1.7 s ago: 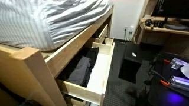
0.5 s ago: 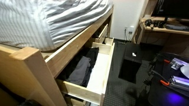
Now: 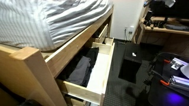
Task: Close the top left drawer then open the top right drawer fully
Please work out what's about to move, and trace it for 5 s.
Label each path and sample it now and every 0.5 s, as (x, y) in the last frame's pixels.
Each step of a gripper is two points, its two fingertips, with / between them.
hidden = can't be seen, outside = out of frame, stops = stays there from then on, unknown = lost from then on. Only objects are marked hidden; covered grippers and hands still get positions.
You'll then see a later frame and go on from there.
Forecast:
wooden drawer with dark clothes: (88, 73) (88, 73) (88, 73) (88, 73) (88, 73) (88, 73) (87, 73) (84, 72) (83, 72) stops
gripper: (147, 22)/(144, 24) (151, 29)/(148, 32) (144, 35)/(141, 39) (135, 37)/(131, 42) (135, 46)/(129, 49) (133, 52)/(127, 54) (121, 55)/(114, 55) (116, 56)/(108, 55) (109, 50)/(102, 48) (106, 46)/(100, 43) (108, 44)/(102, 41)

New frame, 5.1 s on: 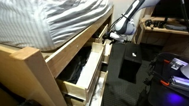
wooden drawer with dark clothes: (82, 72) (82, 72) (82, 72) (81, 71) (78, 70) (76, 70) (74, 69) (73, 69) stops
gripper: (110, 44)/(103, 42) (114, 45)/(107, 44) (114, 50)/(106, 49) (113, 50)/(106, 49) (104, 53)/(97, 51) (97, 53)/(90, 50) (101, 46)/(95, 44) (99, 43)/(93, 41) (109, 29)/(103, 25) (108, 29)/(102, 26) (111, 24)/(105, 22)

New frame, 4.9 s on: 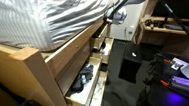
gripper: (110, 24)/(104, 22) (109, 27)/(103, 26) (106, 30)/(100, 29) (107, 36)/(101, 34) (106, 37)/(100, 35) (106, 37)/(100, 35) (105, 38)/(99, 36) (107, 34)/(101, 33) (108, 32)/(102, 31) (105, 35)/(99, 34) (106, 37)/(100, 36)

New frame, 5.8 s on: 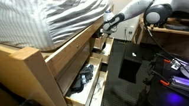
wooden drawer with colorful clothes: (100, 38) (100, 38) (100, 38) (101, 38) (102, 38) (103, 39) stops
gripper: (108, 37)/(102, 36) (109, 35)/(103, 35) (107, 36)/(101, 36) (107, 38)/(101, 38) (110, 38)/(104, 38) (117, 38)/(111, 39) (117, 38)/(111, 39) (113, 35)/(107, 35) (115, 38)/(109, 38) (114, 37)/(108, 37) (116, 37)/(110, 36)

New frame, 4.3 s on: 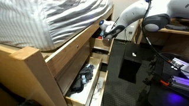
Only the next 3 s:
gripper: (115, 37)/(109, 38) (115, 37)/(109, 37) (114, 36)/(108, 36) (110, 36)/(103, 36) (110, 38)/(103, 39) (115, 38)/(109, 38) (123, 37)/(117, 37)

